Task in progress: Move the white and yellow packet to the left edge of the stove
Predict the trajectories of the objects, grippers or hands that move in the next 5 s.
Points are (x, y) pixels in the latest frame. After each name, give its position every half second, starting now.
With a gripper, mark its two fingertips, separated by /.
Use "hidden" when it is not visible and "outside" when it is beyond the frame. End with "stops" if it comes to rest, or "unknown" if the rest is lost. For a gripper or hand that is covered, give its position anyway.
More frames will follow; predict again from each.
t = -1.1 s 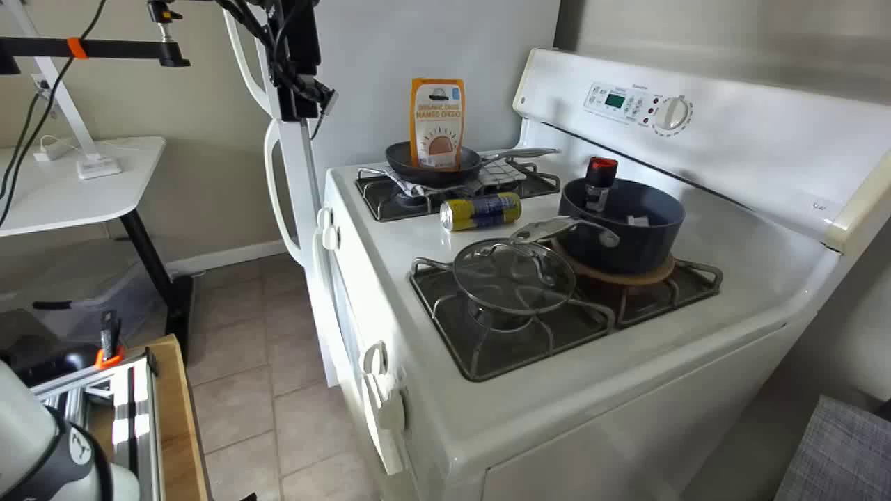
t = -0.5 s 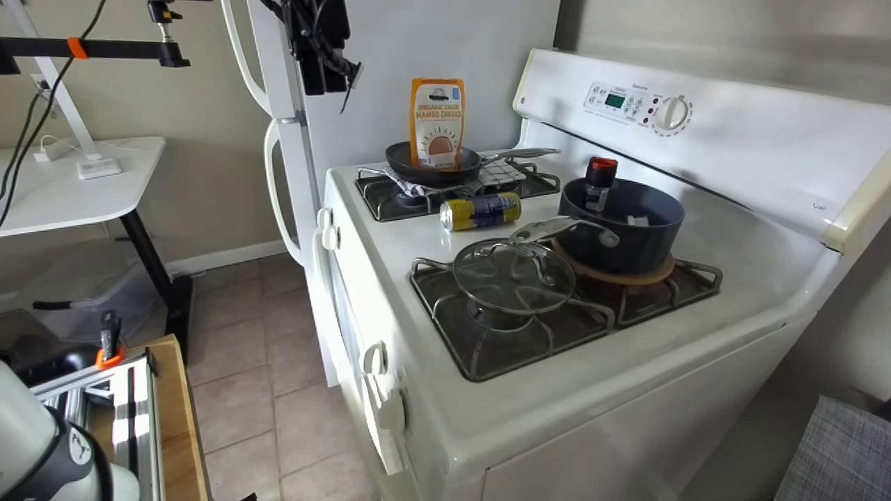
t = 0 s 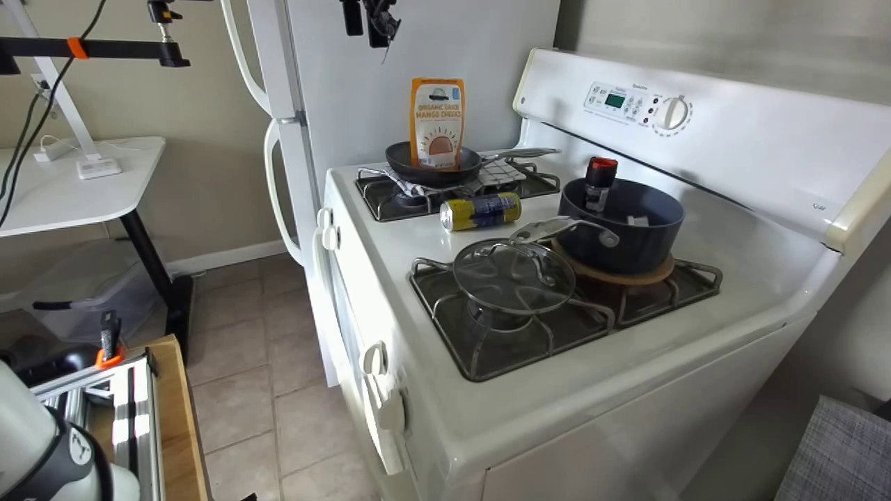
white and yellow dried mango packet: (437, 125) (437, 125) (437, 125) (437, 125) (437, 125) (437, 125) (437, 125) (426, 110) (410, 89) (395, 68) (389, 73)
black robot gripper: (354, 35)/(379, 46) (367, 25)/(392, 42) (421, 25)/(448, 44) (446, 47)/(476, 65) (426, 62)/(454, 80) (425, 75)/(447, 95) (433, 90)/(440, 98) (424, 79)/(427, 83) (409, 57)/(411, 61) (394, 35)/(395, 39) (387, 39)/(388, 44)

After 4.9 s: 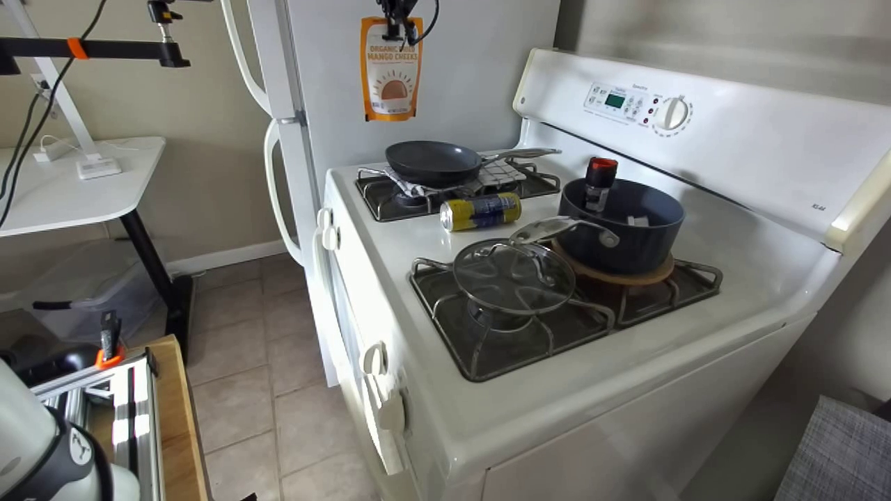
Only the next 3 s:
white and yellow dried mango packet: (391, 70) (376, 91) (365, 104) (367, 117) (368, 129) stops
black robot gripper: (388, 36)/(390, 40) (376, 59)/(378, 64) (363, 74)/(365, 78) (365, 88)/(367, 92) (365, 101)/(367, 105) (364, 85)/(371, 97) (362, 63)/(374, 79)

